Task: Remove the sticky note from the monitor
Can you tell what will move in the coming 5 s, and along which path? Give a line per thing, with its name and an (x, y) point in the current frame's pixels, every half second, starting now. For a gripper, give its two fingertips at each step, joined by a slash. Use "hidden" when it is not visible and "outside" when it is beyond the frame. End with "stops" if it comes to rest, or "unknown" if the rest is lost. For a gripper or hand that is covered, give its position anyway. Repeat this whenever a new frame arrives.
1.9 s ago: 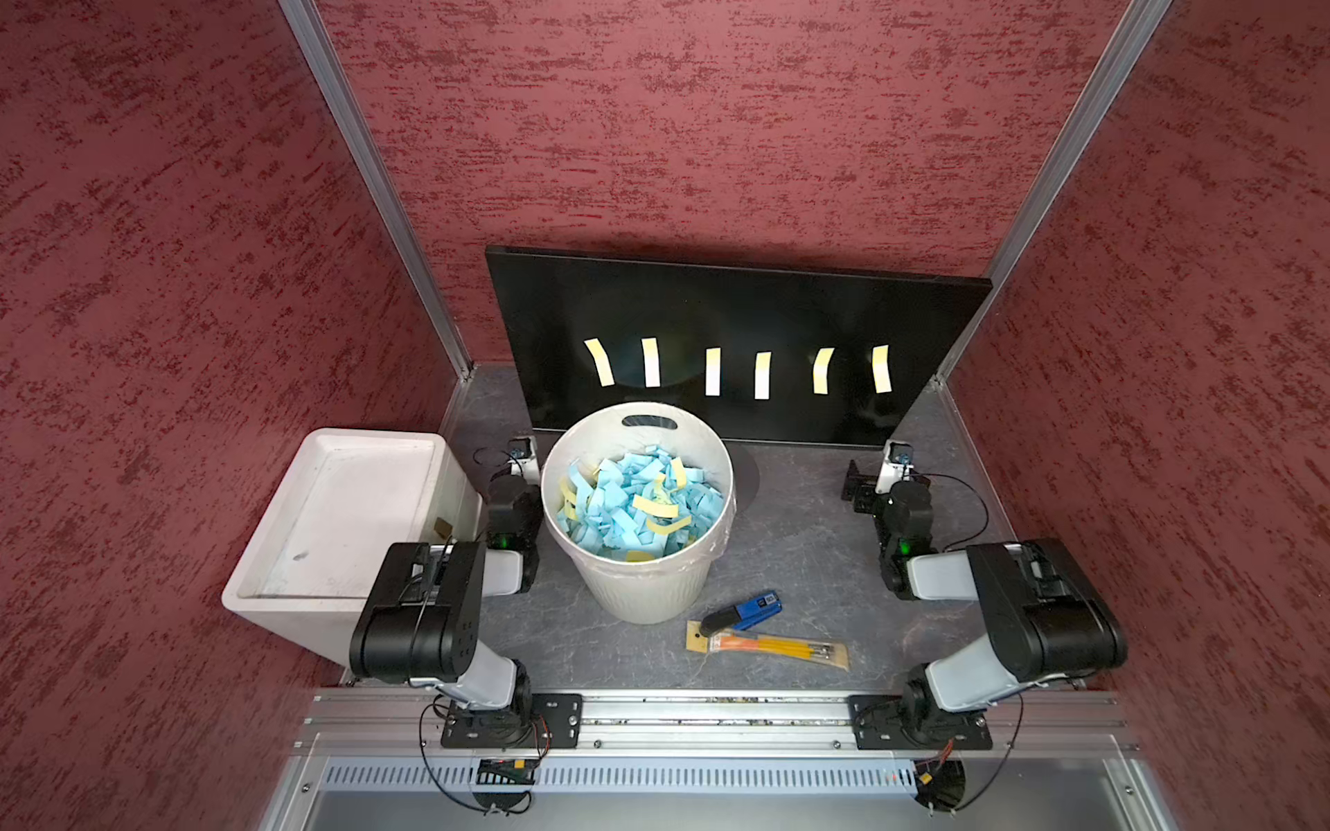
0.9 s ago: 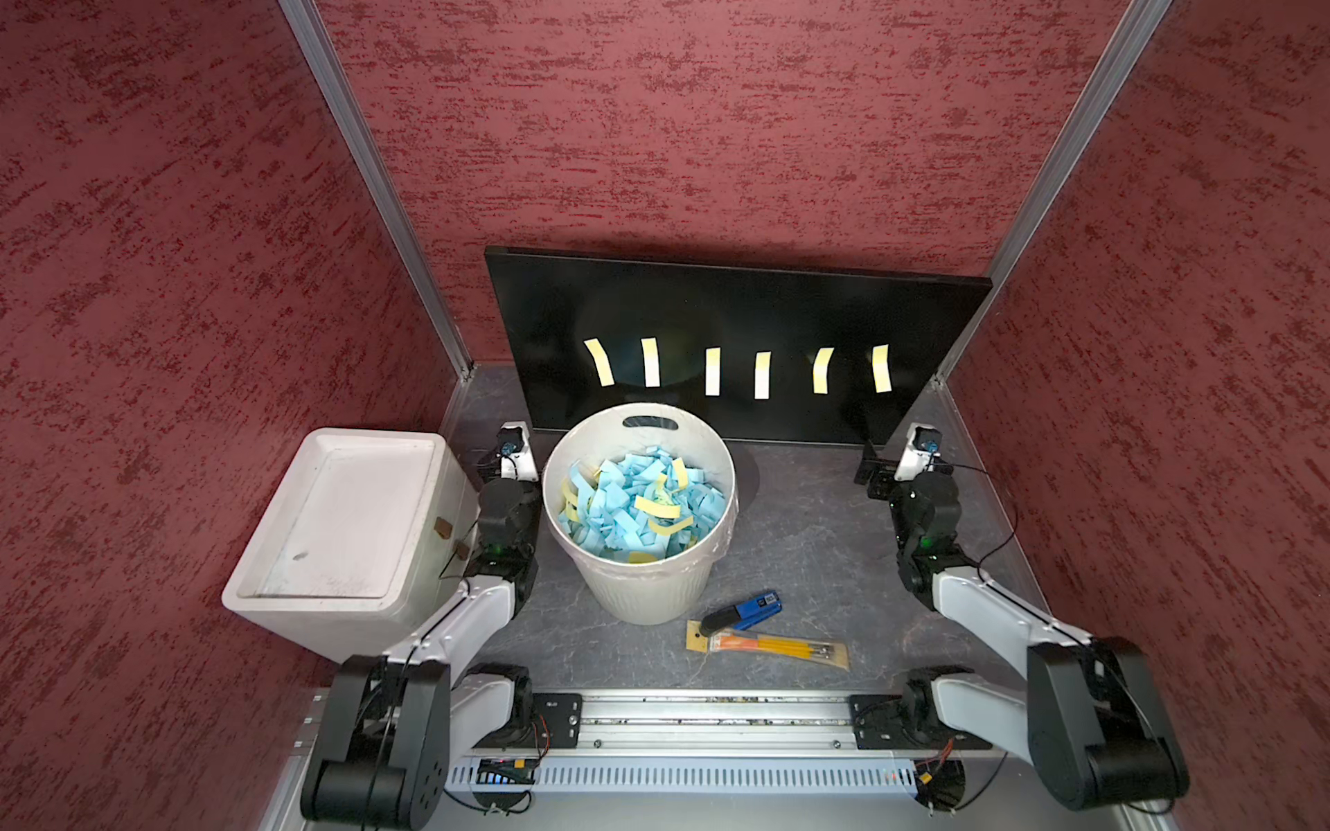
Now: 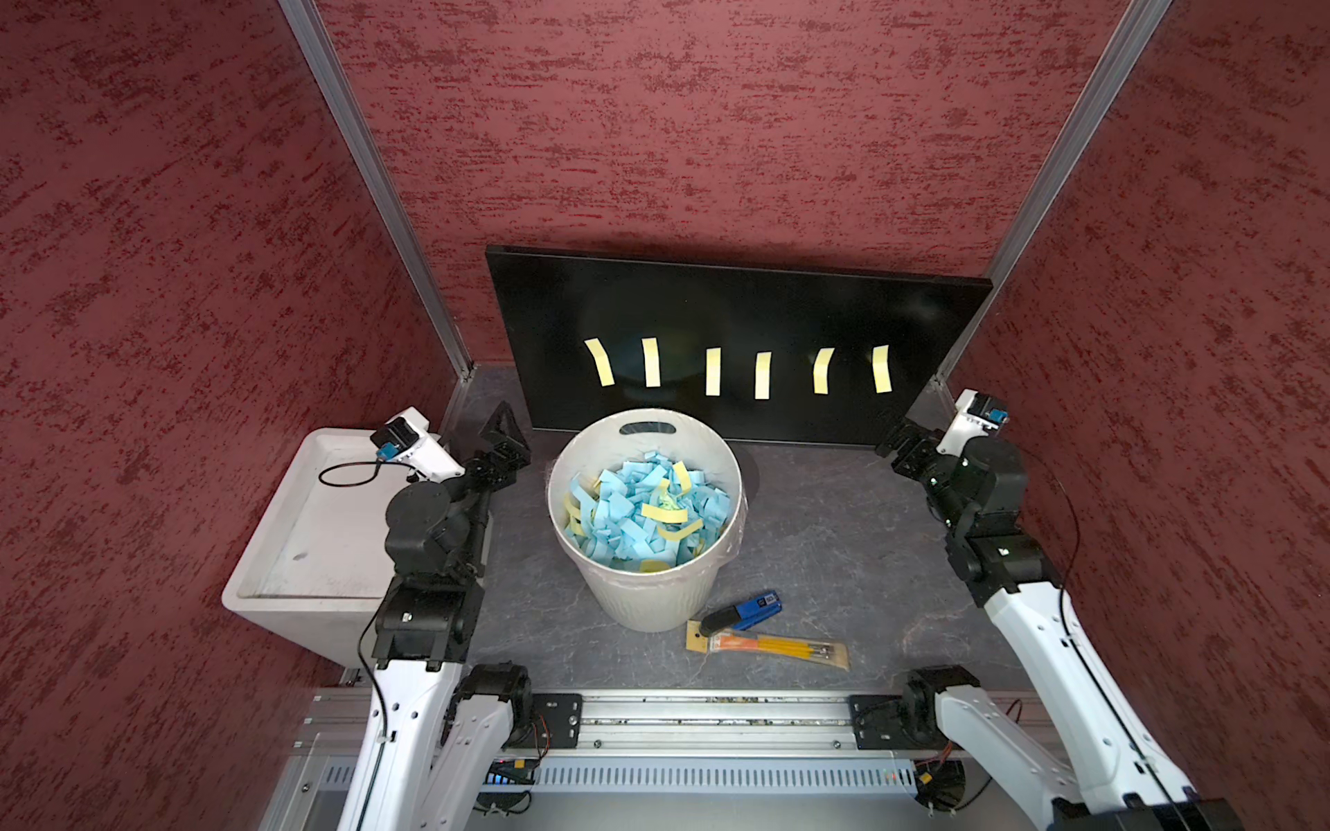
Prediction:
yellow sticky note: (881, 368) (881, 368) (881, 368) (881, 368) (881, 368) (881, 368) (891, 381) (895, 418) (853, 443) (757, 465) (690, 476)
robot's left gripper: (454, 431)/(506, 405) (477, 412)/(529, 400) (527, 404)/(575, 412) (549, 406)/(592, 421) (552, 406)/(594, 422) (552, 407)/(592, 421) (552, 424)/(592, 432) (568, 457)/(609, 463) (566, 466)/(607, 470) stops
robot's right gripper: (885, 411)/(933, 431) (879, 415)/(921, 430) (874, 403)/(901, 423) (882, 385)/(890, 407) (881, 378)/(882, 390) (883, 383)/(883, 383) (897, 393)/(897, 394) (897, 438)/(897, 438) (859, 462)/(859, 462) (771, 480)/(772, 480) (705, 491)/(706, 491)

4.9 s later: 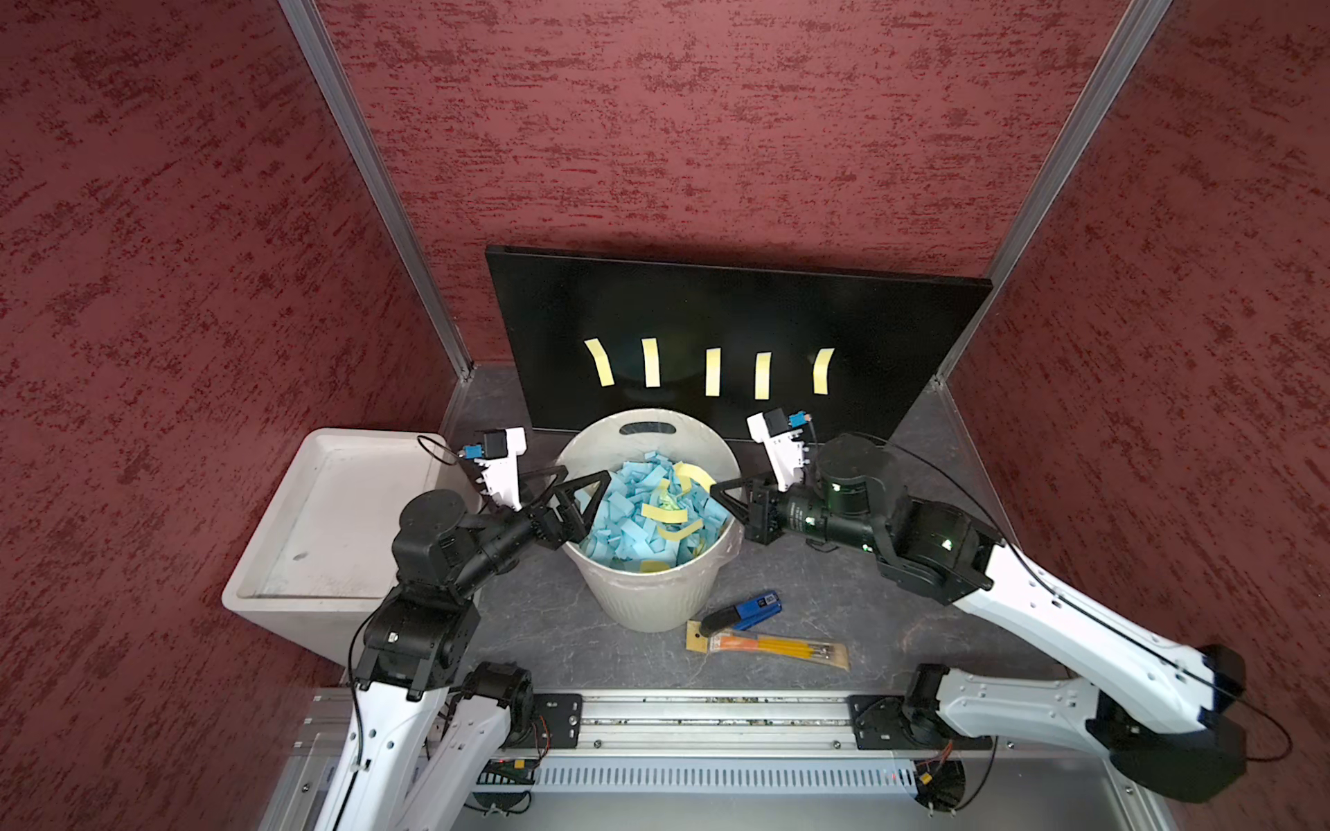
yellow sticky note: (694, 476) (661, 478) (670, 492) hidden (717, 511) stops
robot's right gripper: (713, 489)/(714, 489) (681, 490)/(682, 489) (674, 482)/(687, 475) (683, 470)/(706, 459) (769, 445)/(795, 441) (810, 428)/(831, 436) (823, 395)/(834, 409) (819, 383)/(824, 395) (825, 380)/(826, 383) (831, 381)/(832, 382) (837, 387)/(837, 388)

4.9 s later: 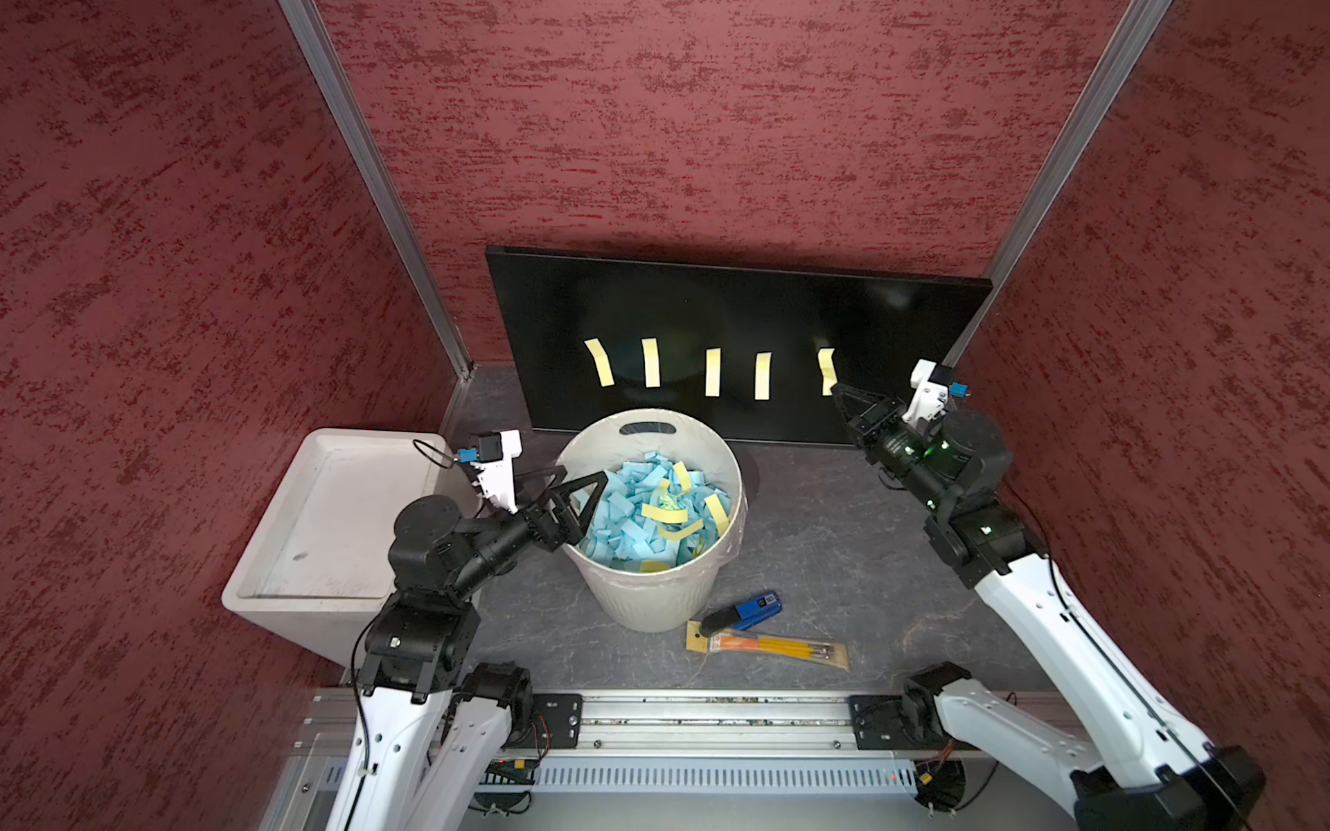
yellow sticky note: (827, 372) (814, 383) (776, 400) (723, 420) (694, 442) (673, 459) (655, 472) (668, 505) (669, 521) stops
robot's right gripper: (837, 386)/(837, 386) (829, 397)/(829, 397) (788, 416)/(788, 417) (738, 430)/(739, 430) (710, 449)/(711, 449) (692, 468)/(693, 468) (674, 478)/(675, 478) (668, 478)/(678, 473) (702, 460)/(723, 450) (762, 429)/(786, 430) (778, 416)/(796, 425)

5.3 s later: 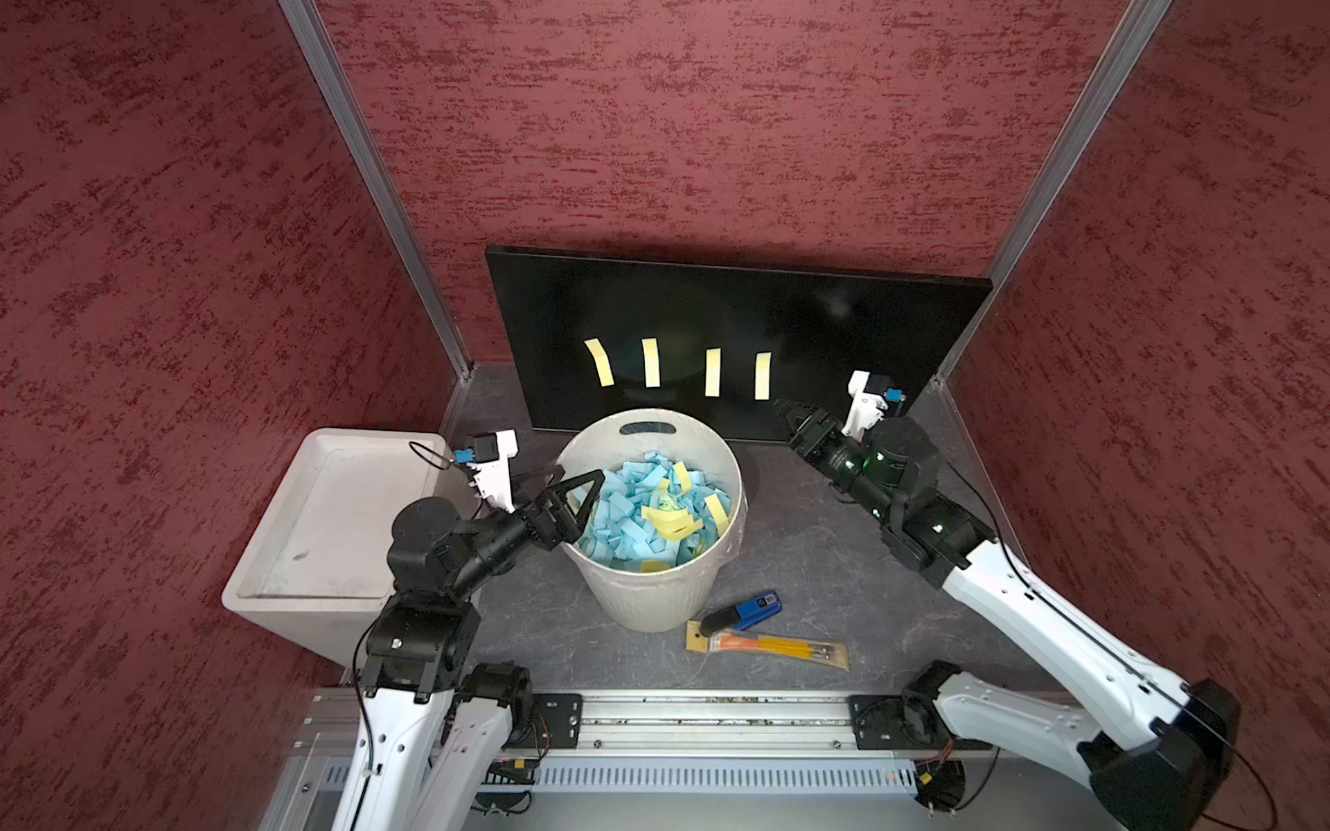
yellow sticky note: (763, 376) (763, 376) (763, 376) (762, 376) (761, 376) (761, 376) (762, 383) (761, 391) (721, 409) (679, 443) (664, 483)
robot's right gripper: (778, 401)/(791, 413) (767, 391)/(776, 402) (768, 391)/(772, 396) (769, 391)/(769, 392) (766, 393)/(766, 393) (768, 393)/(768, 393) (770, 400)/(770, 400) (767, 410)/(767, 410) (733, 428)/(734, 428) (696, 458)/(697, 457) (683, 481)/(684, 480)

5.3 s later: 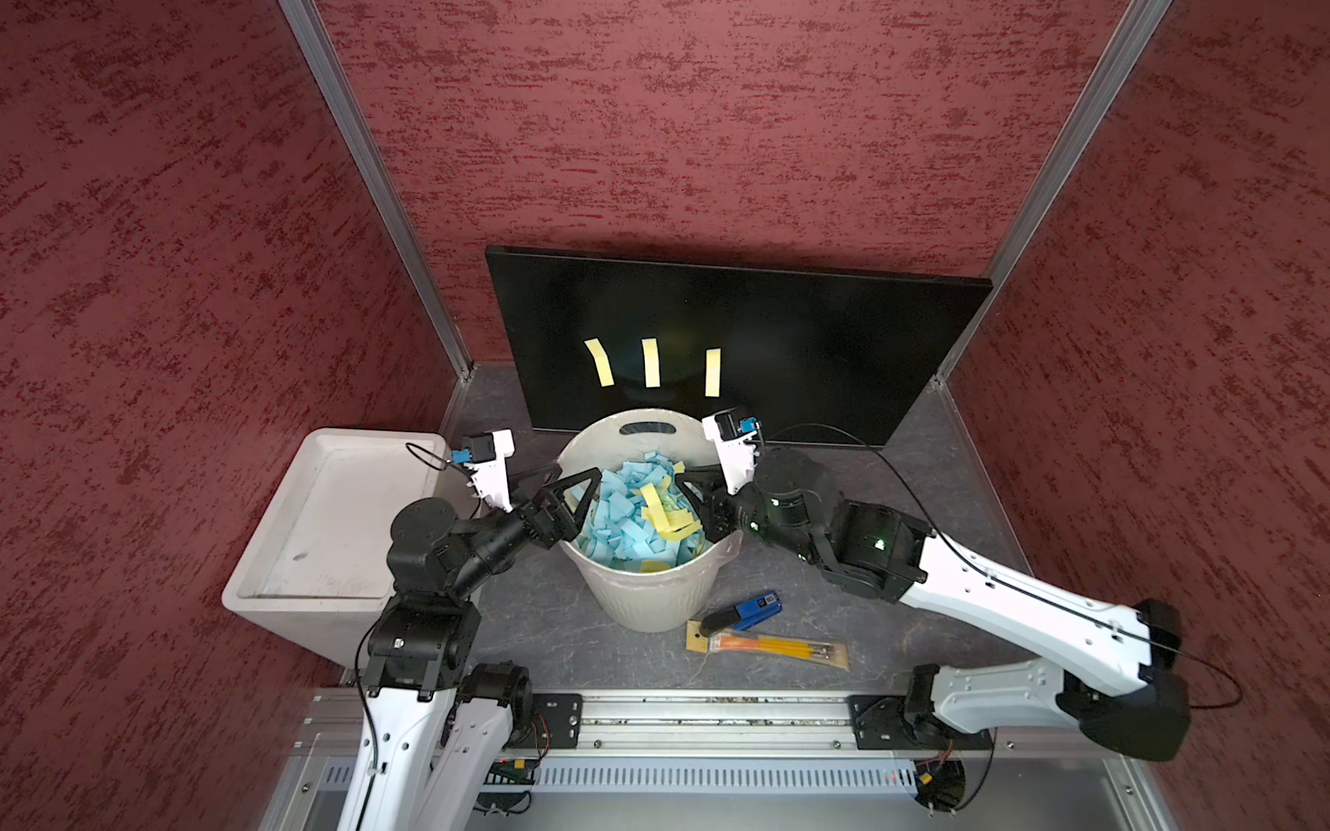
yellow sticky note: (601, 361) (601, 361) (601, 361) (601, 361) (601, 361) (601, 361) (601, 361) (601, 361) (599, 363) (597, 387) (603, 418)
robot's left gripper: (561, 467)/(598, 472) (561, 463)/(599, 467) (559, 445)/(596, 439) (575, 416)/(602, 398) (600, 398)/(615, 383) (603, 387)/(615, 376) (603, 387)/(612, 379) (606, 382)/(607, 381) (602, 389)/(602, 388) (599, 412)/(599, 412) (606, 446)/(607, 446)
robot's right gripper: (677, 478)/(687, 473) (698, 481)/(723, 470) (739, 492)/(788, 471) (767, 504)/(818, 477) (781, 514)/(836, 481) (794, 520)/(848, 489) stops

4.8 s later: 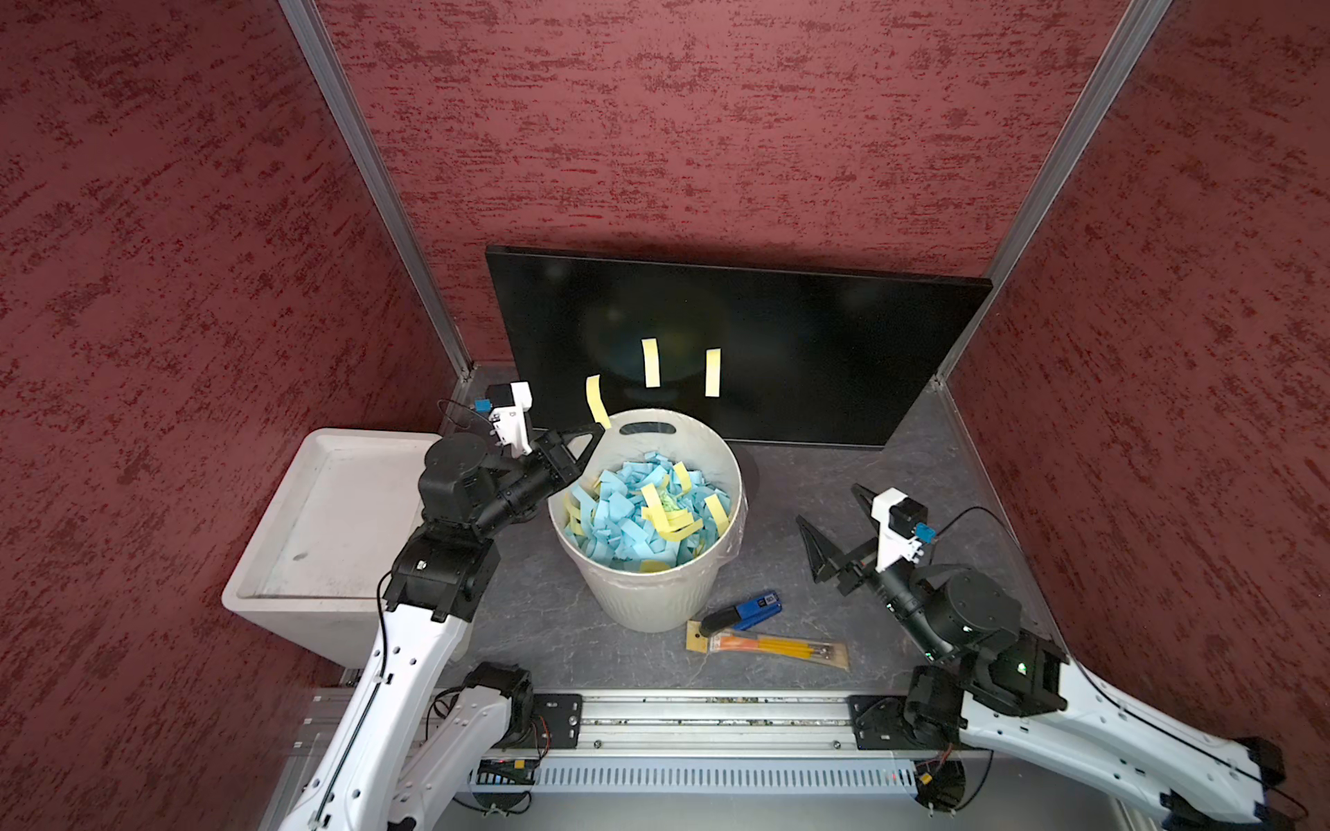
yellow sticky note: (596, 401) (611, 438) (615, 467) (634, 513) stops
robot's left gripper: (601, 429)/(602, 428) (611, 465)/(612, 465) (612, 494)/(613, 493) (608, 497)/(621, 496) (613, 472)/(642, 469) (616, 433)/(655, 426) (620, 409)/(660, 397) (639, 393)/(670, 378) (648, 378)/(667, 368) (652, 374)/(658, 371) (651, 379)/(652, 378)

